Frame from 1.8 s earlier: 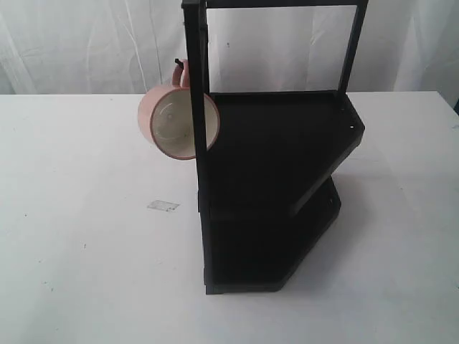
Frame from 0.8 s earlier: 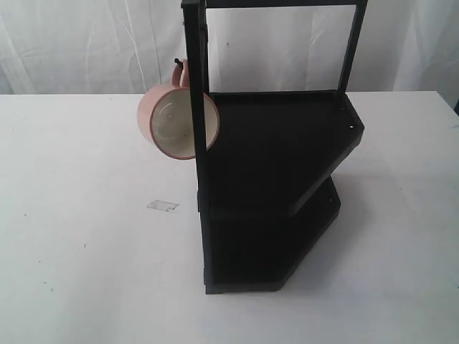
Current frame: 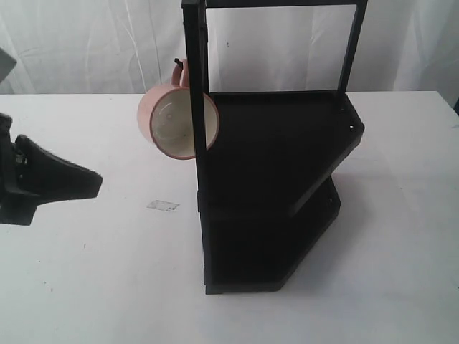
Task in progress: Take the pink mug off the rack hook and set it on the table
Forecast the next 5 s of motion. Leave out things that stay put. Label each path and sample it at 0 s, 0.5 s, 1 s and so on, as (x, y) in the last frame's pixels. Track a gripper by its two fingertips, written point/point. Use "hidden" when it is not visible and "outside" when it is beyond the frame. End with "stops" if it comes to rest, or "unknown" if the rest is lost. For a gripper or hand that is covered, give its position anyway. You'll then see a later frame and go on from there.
pink mug: (177, 118) (177, 118) (177, 118) (177, 118) (177, 118) (177, 118) (177, 118) (178, 118) (171, 115) (166, 112) (165, 111)
robot's left gripper: (88, 185)/(90, 186) (87, 139)/(107, 157) (123, 126)/(131, 149) (112, 22)/(121, 33) (72, 64)/(74, 65) (92, 102)/(95, 103) (114, 108)/(136, 124) (136, 97)/(168, 115) (112, 96)/(142, 115) (114, 74)/(144, 96) (123, 88)/(149, 111)

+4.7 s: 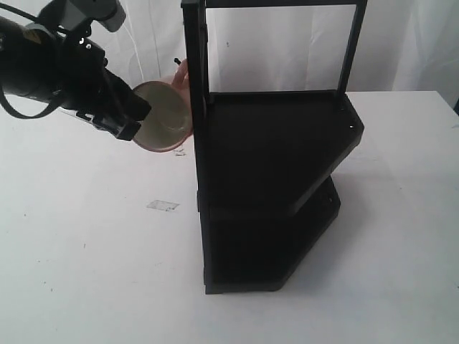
pink mug: (166, 111) (164, 111) (161, 110) (157, 109) (144, 106) (120, 120) (99, 160) (135, 187) (144, 195) (147, 202) (148, 201)
robot's left gripper: (122, 88)/(149, 111) (131, 95)/(141, 104) (133, 97)/(140, 102) (125, 90)/(131, 96) (105, 88)/(112, 93) (90, 91)/(97, 96) (61, 153)/(68, 158) (110, 176)/(116, 180) (117, 180)/(123, 184) (121, 189)/(127, 192) (125, 188)/(131, 192)

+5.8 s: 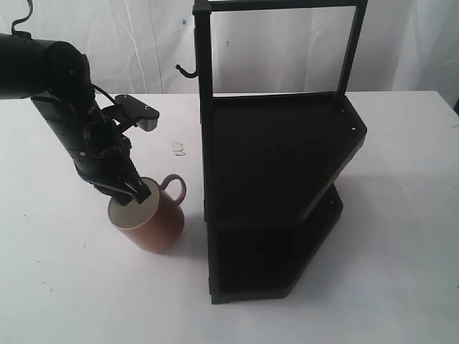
robot's left gripper: (125, 198)/(130, 202) (121, 203)/(128, 208) (113, 196)/(135, 212) (81, 146)/(88, 151) outside outside outside outside outside outside outside

